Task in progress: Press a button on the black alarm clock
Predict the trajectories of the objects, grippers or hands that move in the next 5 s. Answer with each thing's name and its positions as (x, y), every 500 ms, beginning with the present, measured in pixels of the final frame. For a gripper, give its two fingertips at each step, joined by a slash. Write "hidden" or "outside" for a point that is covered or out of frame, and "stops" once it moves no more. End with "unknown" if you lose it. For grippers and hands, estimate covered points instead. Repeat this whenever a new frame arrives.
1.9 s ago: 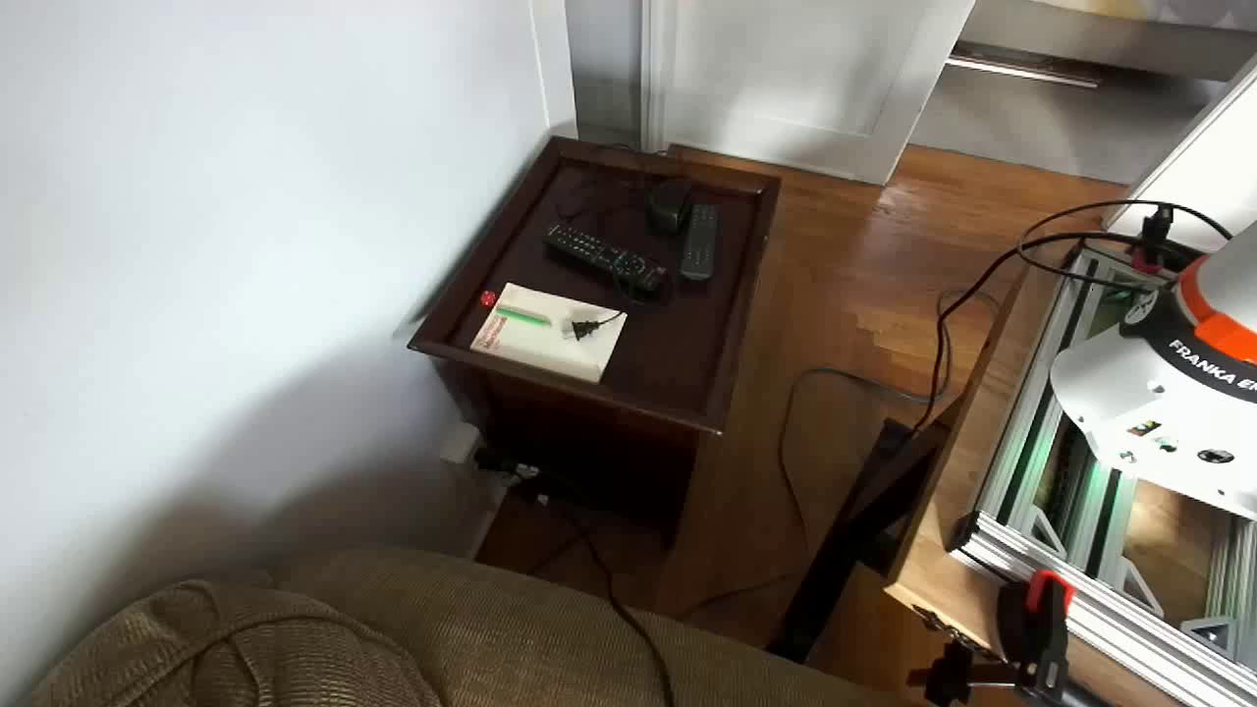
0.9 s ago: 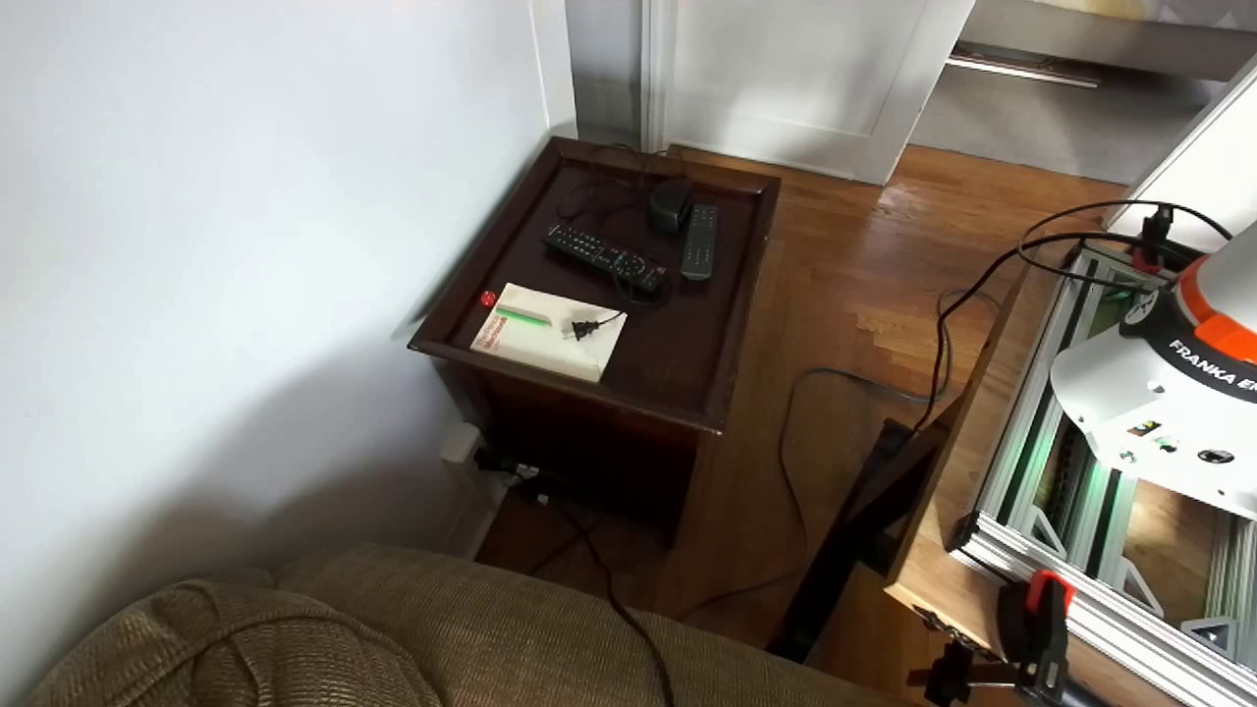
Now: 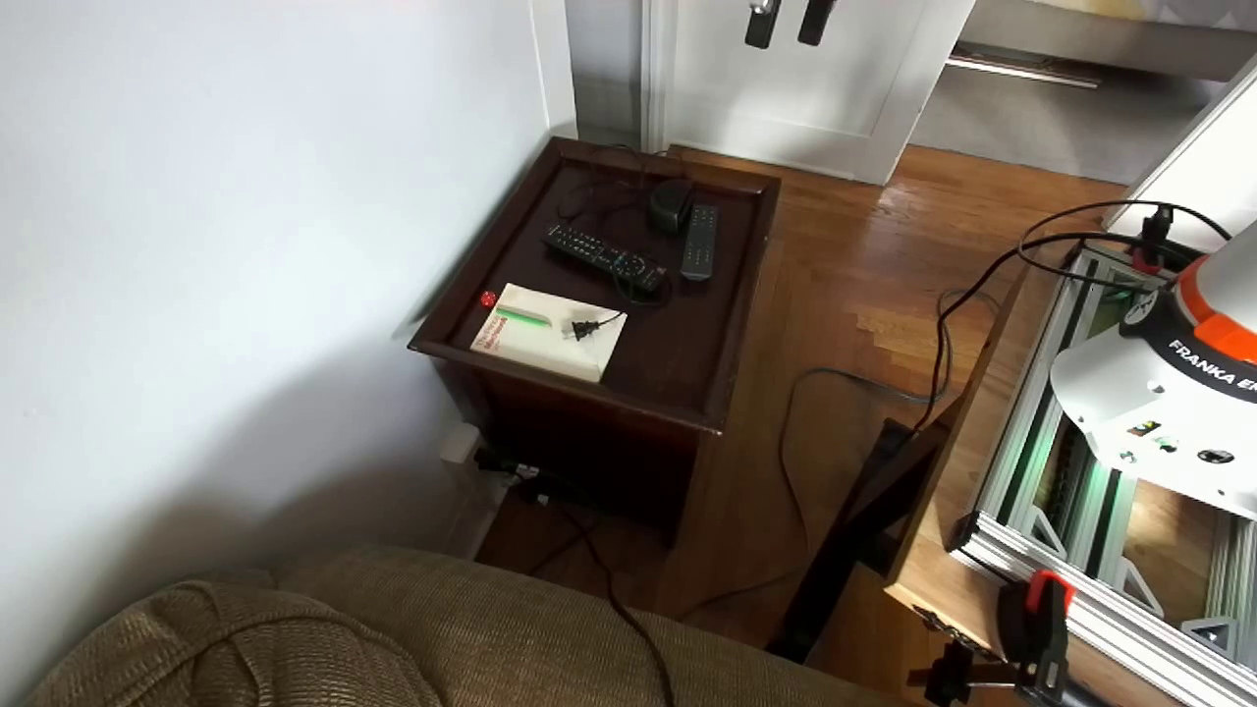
gripper: (806, 44)/(759, 48) (756, 87)/(709, 94) (724, 97)/(676, 104) (719, 98)/(671, 103) (708, 102)/(660, 108) (690, 132)/(648, 138) (671, 153)/(656, 155) (656, 162)/(656, 162) (658, 170)/(657, 170) (663, 175)/(663, 175) (669, 179)/(669, 180)

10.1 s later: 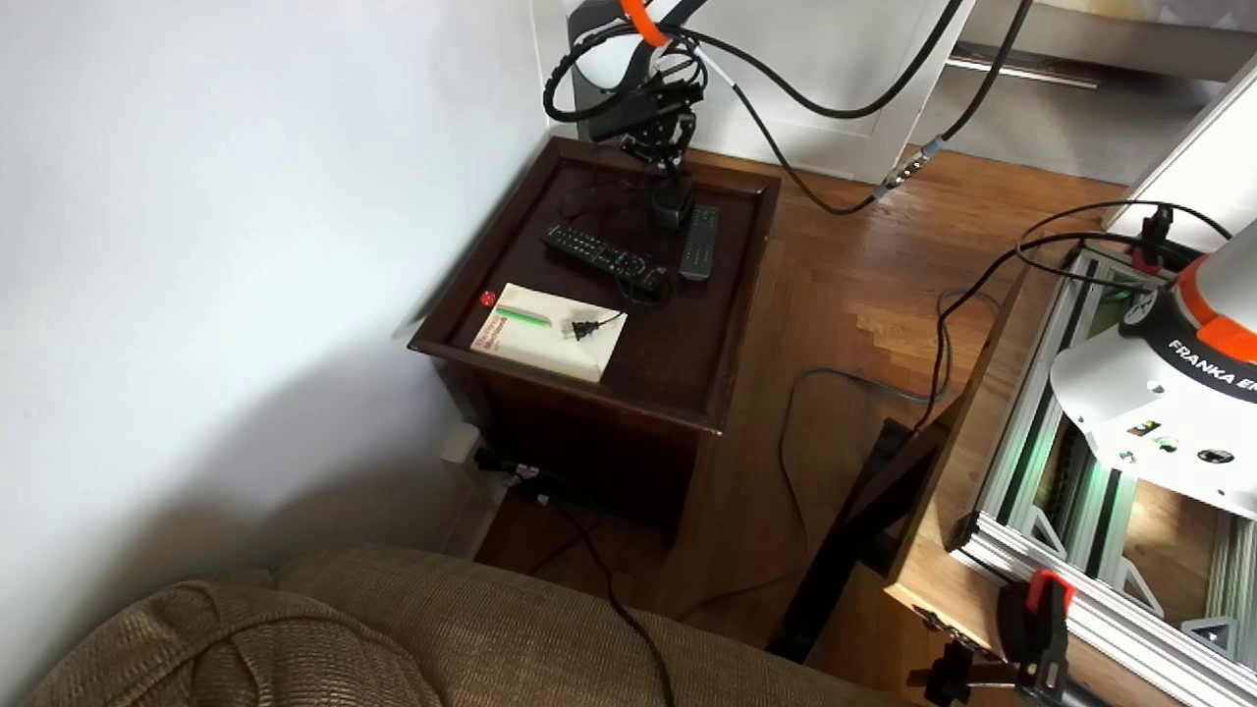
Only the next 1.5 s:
gripper: (678, 172)/(677, 173) (675, 133)/(675, 133) (698, 104)/(676, 106) (720, 62)/(670, 81)

